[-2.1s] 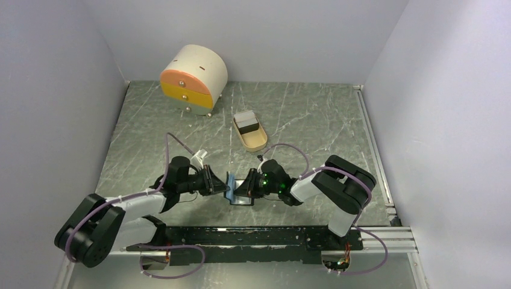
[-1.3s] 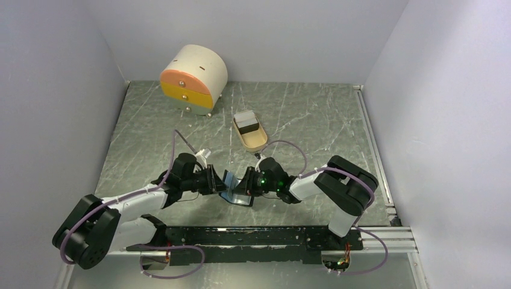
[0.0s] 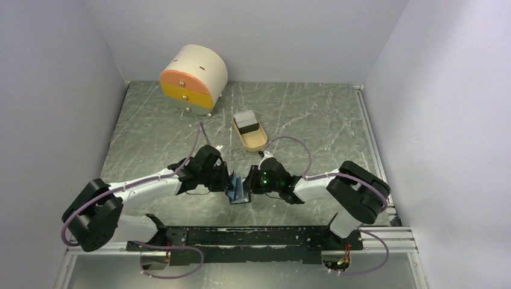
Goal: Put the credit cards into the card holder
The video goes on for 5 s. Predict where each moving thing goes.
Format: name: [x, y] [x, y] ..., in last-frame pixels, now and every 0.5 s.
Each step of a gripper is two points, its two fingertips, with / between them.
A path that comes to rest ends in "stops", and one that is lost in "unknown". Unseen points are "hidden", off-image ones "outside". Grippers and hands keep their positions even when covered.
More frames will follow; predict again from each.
robot's right gripper: [240, 187]/[243, 187] [251, 172]/[260, 171] [246, 133]/[261, 123] [255, 137]/[262, 120] [252, 136]/[252, 118] [249, 134]/[248, 118] [248, 129]/[248, 119] [248, 126]/[248, 118] [249, 125]/[249, 122] [251, 125]/[251, 124] [253, 120]/[253, 120]

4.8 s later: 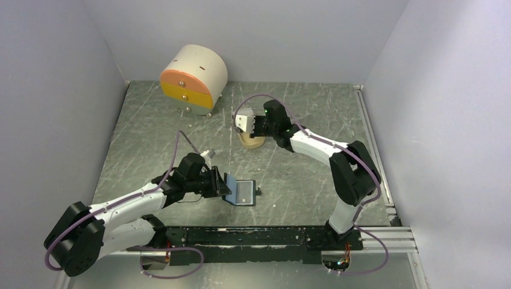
black credit card: hidden [245, 132] [242, 153] [240, 176] [242, 180] [243, 183] [242, 184] [243, 187] stops
robot's left gripper: [227, 192]/[231, 191] [227, 191]/[227, 191] [226, 190]/[226, 190] [222, 192]/[224, 191] [221, 196]/[222, 196] stops
robot's right gripper: [253, 123]/[253, 123] [250, 121]/[250, 121] [245, 156]/[245, 156] [242, 177]/[242, 177] [244, 181]/[244, 181] [246, 185]/[246, 185] [245, 185]/[245, 185] [245, 189]/[245, 189] stops

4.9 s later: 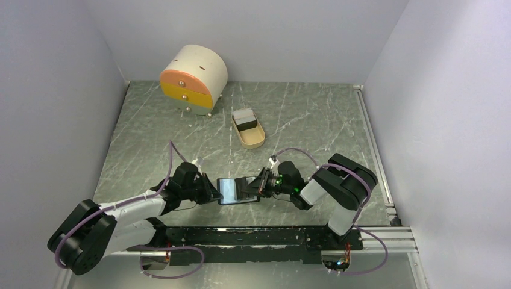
black credit card: [243, 188] [244, 188] [244, 189] [244, 189] [240, 190] [238, 190] [236, 190] [233, 190] stops

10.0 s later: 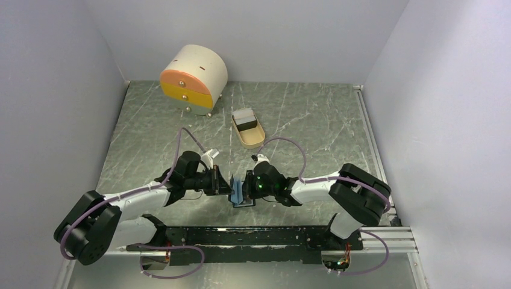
robot's right gripper: [238, 192]/[240, 192] [246, 187]/[250, 187] [249, 178]/[255, 178] [246, 164]/[257, 162] [256, 124]/[267, 120] [255, 128]/[261, 117] [249, 124]/[251, 110] [245, 132]/[245, 118] [244, 126]/[244, 117] [243, 123]/[243, 117] [243, 123]/[243, 122]

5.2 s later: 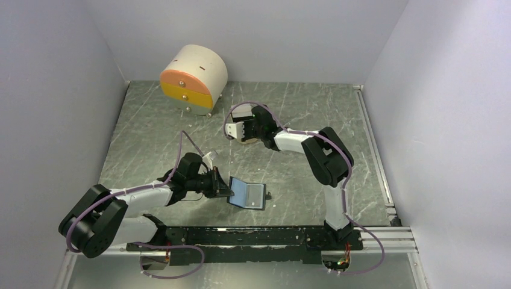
black credit card: [243, 121] hidden [241, 128] [245, 167] [246, 176] [245, 184] [243, 186] [241, 189] [242, 191] stops
robot's left gripper: [233, 194]/[233, 194] [233, 194]/[233, 194] [230, 193]/[230, 193] [227, 192]/[227, 192] [226, 193]/[227, 192] [223, 197]/[225, 195] stops
robot's right gripper: [243, 125]/[243, 125] [245, 120]/[245, 120] [242, 122]/[242, 122] [249, 167]/[249, 167] [249, 172]/[249, 172] [248, 182]/[248, 182] [246, 183]/[246, 183] [244, 188]/[244, 188] [243, 190]/[243, 190] [242, 187]/[245, 188] [245, 187]/[248, 188]

